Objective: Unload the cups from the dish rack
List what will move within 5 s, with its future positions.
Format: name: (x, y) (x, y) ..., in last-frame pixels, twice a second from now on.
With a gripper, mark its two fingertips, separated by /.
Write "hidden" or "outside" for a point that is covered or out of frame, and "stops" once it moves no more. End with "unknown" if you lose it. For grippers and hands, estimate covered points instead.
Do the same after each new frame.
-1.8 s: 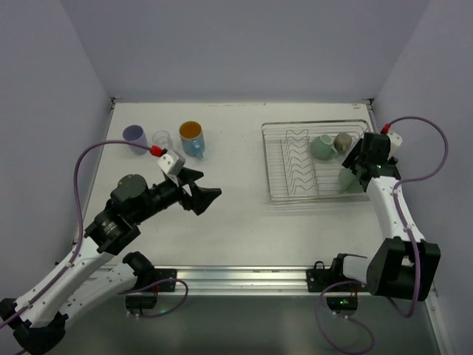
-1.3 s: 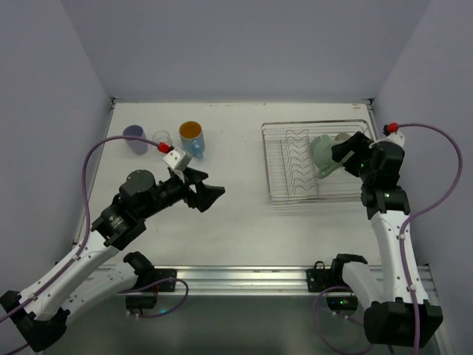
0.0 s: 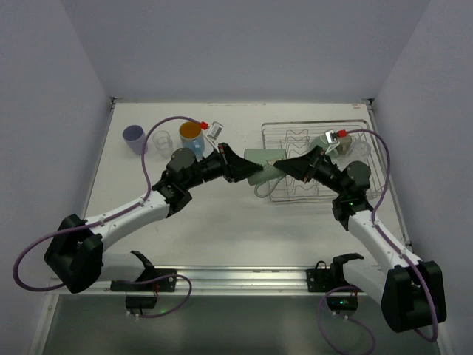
large green mug: (265, 168) (256, 166) (227, 158) (225, 142) (225, 138) stops
robot's left gripper: (260, 167)/(262, 167) (254, 167)/(254, 167) (227, 158)/(228, 159) (234, 140)/(235, 140) (233, 139)/(235, 140) (231, 142)/(234, 143) (224, 134)/(240, 141) (226, 78)/(252, 84) (190, 153)/(212, 164) (186, 172)/(208, 183) (187, 172)/(208, 183)
robot's right gripper: (275, 163)/(277, 163) (271, 164)/(272, 165) (272, 165)/(279, 165) (279, 169)/(293, 169) (280, 171)/(295, 171) (280, 170)/(295, 171) (283, 170)/(300, 172) (298, 159)/(316, 165) (336, 142)/(358, 156) (348, 142)/(369, 156) (348, 145)/(368, 158)

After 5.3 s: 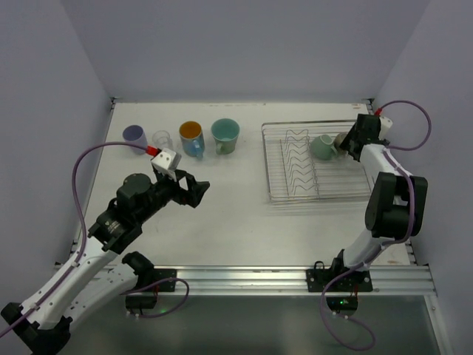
large clear glass: (356, 156) (350, 168) (348, 176) (351, 179) (351, 179) (345, 168) (315, 154) (274, 153) (268, 158) (269, 159) (270, 163)
robot's left gripper: (187, 172)/(209, 183) (188, 173)/(210, 184) (190, 174)/(211, 184) (193, 175)/(213, 187) (195, 178)/(215, 192) (196, 178)/(216, 191) (213, 180)/(229, 193) (249, 176)/(261, 188) (256, 168)/(267, 177) (247, 162)/(265, 172) (255, 163)/(262, 168)
robot's right gripper: (350, 148)/(366, 159) (354, 142)/(368, 151) (339, 148)/(348, 154) (350, 157)/(370, 172) (350, 169)/(370, 186) (349, 163)/(365, 178) (315, 135)/(330, 147) (265, 152)/(273, 160) (262, 154)/(267, 163) stops

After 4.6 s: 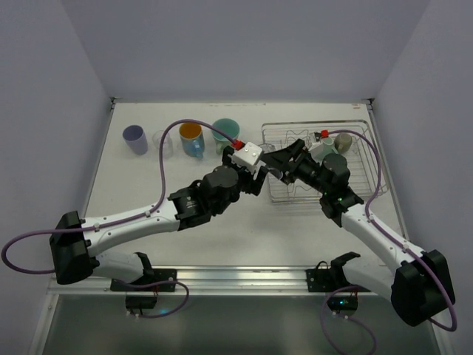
large clear glass: (269, 159) (271, 165) (263, 172) (211, 164) (166, 171) (155, 181) stops
robot's left gripper: (245, 159)/(265, 171) (257, 167)/(257, 167) (247, 170)/(248, 170) (198, 167)/(199, 167) (153, 181)/(153, 180) (148, 191)/(148, 191) (141, 192)/(150, 184) (134, 167)/(149, 154) (170, 141)/(188, 146) (203, 169)/(217, 183) (208, 174)/(222, 192)
robot's right gripper: (260, 156)/(264, 166) (261, 157)/(265, 169) (259, 161)/(266, 172) (265, 162)/(278, 170) (269, 166)/(284, 172) (269, 168)/(285, 173) (269, 168)/(285, 173) (271, 167)/(288, 171) (304, 151)/(317, 158) (317, 129)/(338, 137) (315, 134)/(335, 137)

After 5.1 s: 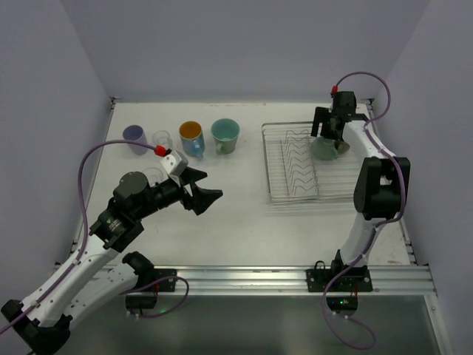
small round green mug: (323, 147) (324, 149) (324, 149) (324, 155) (336, 182) (337, 183) (336, 187) (336, 181) (329, 165) (293, 152) (259, 155)
robot's left gripper: (207, 174)/(222, 192) (206, 174)/(221, 191) (205, 174)/(220, 190) (204, 173)/(220, 190) (205, 174)/(221, 190) (206, 174)/(221, 191) (206, 177)/(221, 196) (205, 177)/(220, 195) (215, 180)/(229, 196) (236, 175)/(248, 187) (238, 165)/(254, 174)
robot's right gripper: (315, 134)/(335, 137) (314, 140)/(334, 143) (313, 142)/(334, 145) (316, 143)/(335, 148) (320, 146)/(333, 151) (329, 152)/(352, 163) (326, 181)/(348, 192) (325, 179)/(347, 190) (324, 164)/(344, 176) (280, 148)/(297, 155) (253, 153)/(260, 158)

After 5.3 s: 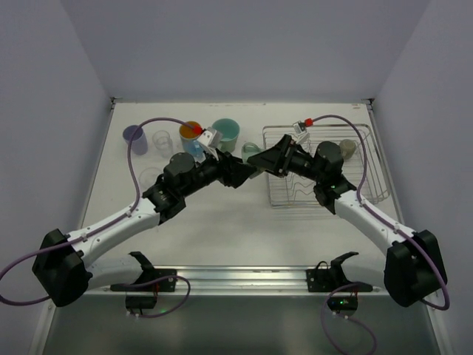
small round green mug: (253, 160) (235, 160) (217, 160) (197, 174) (187, 185) (189, 185) (191, 184) stops
robot's left gripper: (243, 160)/(255, 168) (247, 160)/(247, 160) (226, 167)/(226, 167) (198, 181)/(198, 181) (199, 190)/(199, 190) (187, 186)/(199, 188) (188, 183)/(200, 185) (192, 187)/(204, 190) (211, 163)/(227, 170) (211, 163)/(226, 174) (213, 164)/(227, 176)
robot's right gripper: (249, 159)/(254, 164) (247, 157)/(248, 162) (250, 158)/(256, 163) (264, 167)/(279, 168) (266, 173)/(283, 173) (269, 171)/(286, 171) (277, 169)/(297, 171) (295, 159)/(316, 165) (332, 147)/(352, 161) (337, 141)/(356, 152) (339, 144)/(356, 152)

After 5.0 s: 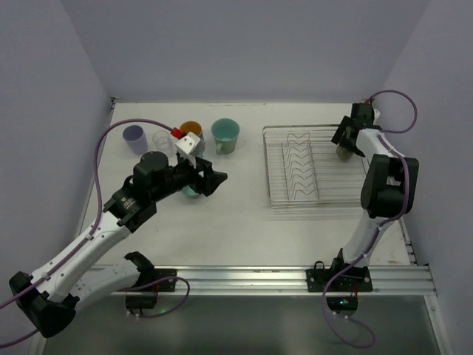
small grey-brown cup: (344, 151) (341, 148) (326, 142) (294, 155) (272, 163) (268, 162) (251, 164) (233, 178) (231, 188) (233, 187) (234, 186)
robot's left gripper: (212, 164)/(227, 176) (213, 165)/(227, 176) (224, 166)/(236, 177) (248, 172)/(259, 180) (259, 165)/(269, 172) (267, 165)/(269, 167) (257, 166)/(257, 166) (238, 177)/(238, 177) (237, 191)/(237, 191) (236, 189)/(240, 191) (230, 182)/(243, 189)
robot's right gripper: (339, 143)/(357, 152) (341, 149)/(355, 156) (319, 137)/(332, 146) (274, 160)/(279, 164) (271, 162)/(271, 166) (267, 162)/(266, 167) (266, 162)/(263, 168) (275, 161)/(284, 164) (285, 165)/(300, 167) (284, 167)/(300, 169) (287, 167)/(303, 169)

